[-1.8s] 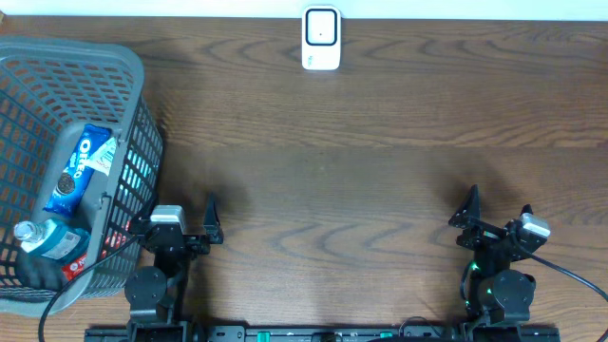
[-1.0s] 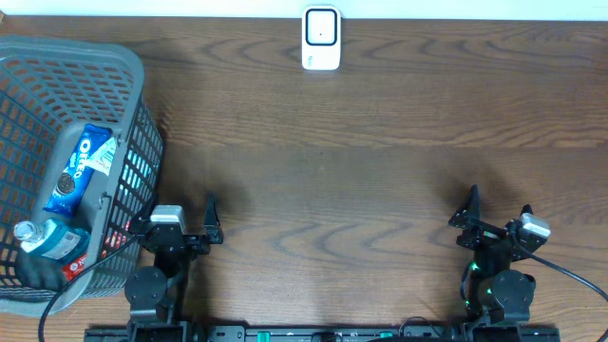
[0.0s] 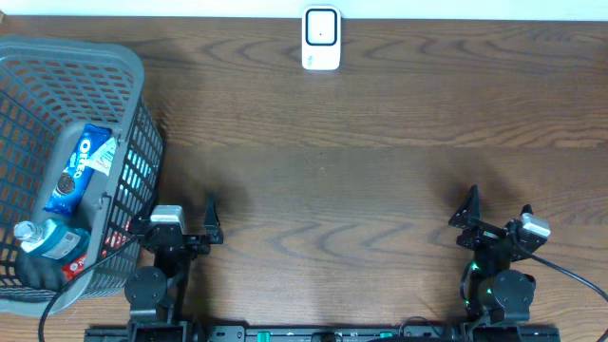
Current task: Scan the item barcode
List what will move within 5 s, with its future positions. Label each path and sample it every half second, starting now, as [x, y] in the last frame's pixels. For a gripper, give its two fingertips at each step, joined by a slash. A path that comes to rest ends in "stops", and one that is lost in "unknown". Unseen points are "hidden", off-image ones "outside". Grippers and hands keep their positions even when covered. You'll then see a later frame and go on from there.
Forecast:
robot's left gripper: [159, 193]/[210, 195] [159, 193]/[210, 195] [159, 193]/[210, 195] [159, 193]/[211, 194] [188, 178]/[238, 196] [149, 124]/[207, 127] [39, 156]/[92, 112] outside/[9, 125] [36, 232]/[8, 180] [57, 239]/[23, 200] [61, 251]/[27, 216]

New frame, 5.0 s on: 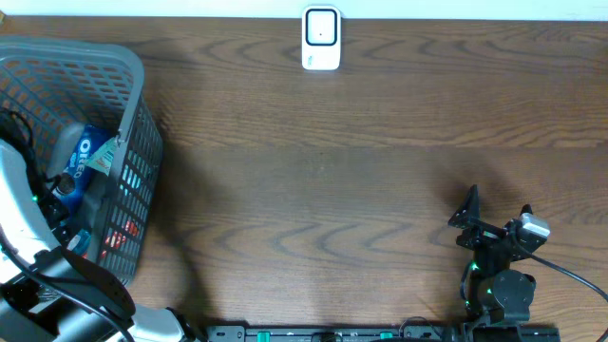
teal mouthwash bottle: [53, 239] [53, 239] [55, 237] [19, 178] [63, 98] [190, 91] [273, 113] [268, 141] [268, 138] [261, 149] [257, 150]
robot's left gripper: [61, 251]/[27, 216] [61, 257]/[37, 227] [53, 248]/[45, 235] outside [19, 113]/[13, 89] [192, 72]/[201, 52] [254, 108]/[266, 95] [250, 130]/[260, 118] [255, 138]/[260, 123] [249, 151]/[253, 136] [241, 162]/[252, 130]

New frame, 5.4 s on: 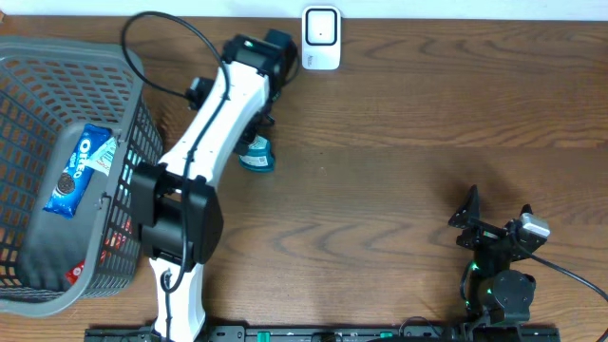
blue Oreo pack: [77, 170] hidden [77, 170] [77, 170] [77, 170] [73, 166] [73, 125] [132, 101] [326, 146] [343, 180] [342, 187]
pale mint packet: [105, 158] [105, 158] [105, 158] [108, 159] [110, 161] [113, 167] [114, 172] stops
robot's left gripper: [222, 145]/[238, 110] [133, 107]/[162, 47] outside [60, 188]/[45, 143] [87, 190]/[76, 153] [81, 179]/[81, 177] outside [141, 91]/[142, 88] [342, 148]/[344, 147] [342, 184]/[357, 178] [315, 107]/[373, 97]

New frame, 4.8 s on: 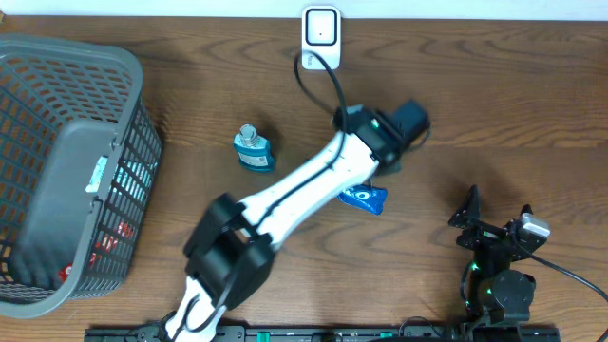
pale mint packet: [114, 177] hidden [114, 177] [114, 177] [114, 177] [65, 151] [192, 144] [364, 143] [383, 170] [399, 192] [399, 192]
robot's left gripper: [335, 164]/[381, 155] [75, 98]/[121, 43] [40, 164]/[66, 116] [103, 195]/[122, 155] [124, 196]/[132, 175] [73, 162]/[78, 149] [140, 71]/[150, 57] [365, 128]/[380, 125] [401, 183]/[418, 183] [368, 141]/[418, 142] [63, 96]/[110, 48]

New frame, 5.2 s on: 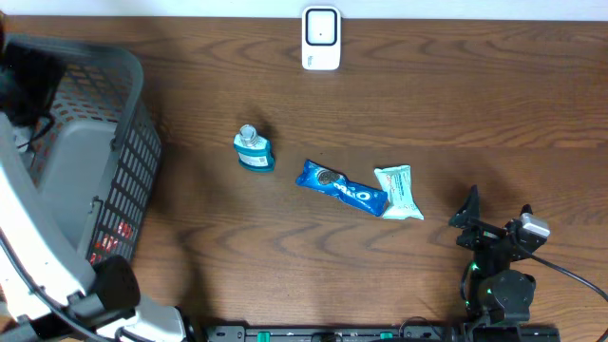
red Nescafe sachet: [95, 252] [95, 252] [95, 252] [95, 251] [92, 247] [124, 237] [207, 219] [289, 201] [315, 212] [322, 222] [322, 222]
robot's left gripper: [29, 146]/[49, 87] [70, 207]/[74, 158] [86, 241]/[87, 198] [102, 257]/[98, 216] [88, 235]/[88, 234] [49, 188]/[49, 187] [86, 115]/[86, 113] [288, 180]/[289, 178] [328, 201]/[329, 200] [318, 221]/[334, 198] [226, 18]/outside

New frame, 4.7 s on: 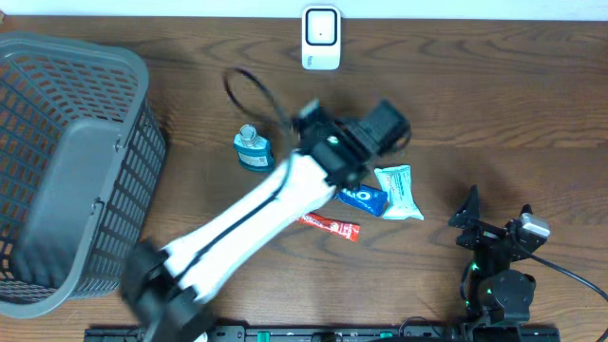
robot's left gripper: [322, 171]/[356, 144] outside outside outside/[46, 178] outside/[62, 228] [18, 285]/[85, 289] [9, 278]/[73, 278] [59, 249]/[118, 233] [119, 219]/[177, 215] [139, 214]/[195, 214] [142, 216]/[197, 217]
robot's right gripper: [476, 186]/[523, 204] [476, 186]/[523, 204] [476, 186]/[523, 204] [473, 183]/[521, 198] [440, 195]/[487, 198] [411, 158]/[461, 154] [343, 129]/[387, 109] [284, 149]/[316, 115] [263, 152]/[289, 117] [244, 171]/[263, 129] [240, 159]/[260, 119]

